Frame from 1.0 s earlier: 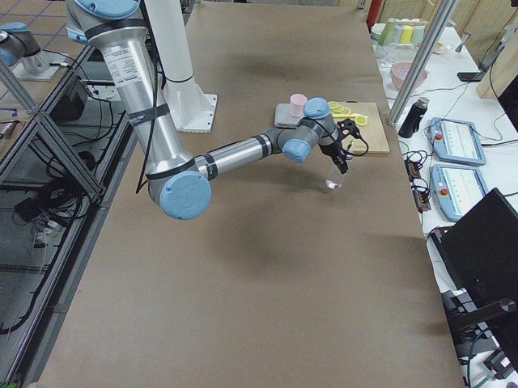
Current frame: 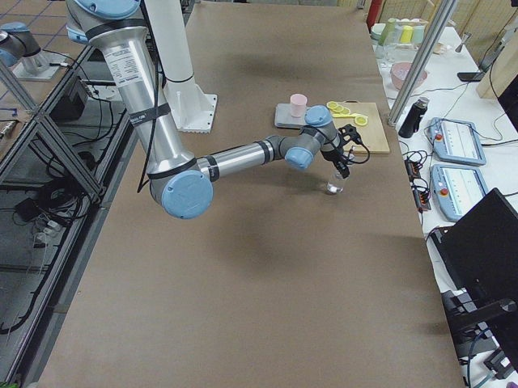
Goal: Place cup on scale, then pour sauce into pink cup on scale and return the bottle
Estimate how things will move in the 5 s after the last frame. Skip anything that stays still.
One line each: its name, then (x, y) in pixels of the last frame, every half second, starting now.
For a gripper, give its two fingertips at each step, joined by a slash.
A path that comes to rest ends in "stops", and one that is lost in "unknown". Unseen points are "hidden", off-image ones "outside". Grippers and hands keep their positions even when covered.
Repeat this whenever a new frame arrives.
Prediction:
robot's right gripper: (338, 166)/(345, 177) (338, 166)/(345, 176) (338, 166)/(345, 176) (338, 165)/(345, 176) (337, 165)/(345, 175) (335, 162)/(346, 177) (334, 163)/(345, 178) (330, 166)/(341, 181) (318, 168)/(328, 184) (309, 177)/(317, 196) (314, 194)/(320, 217)

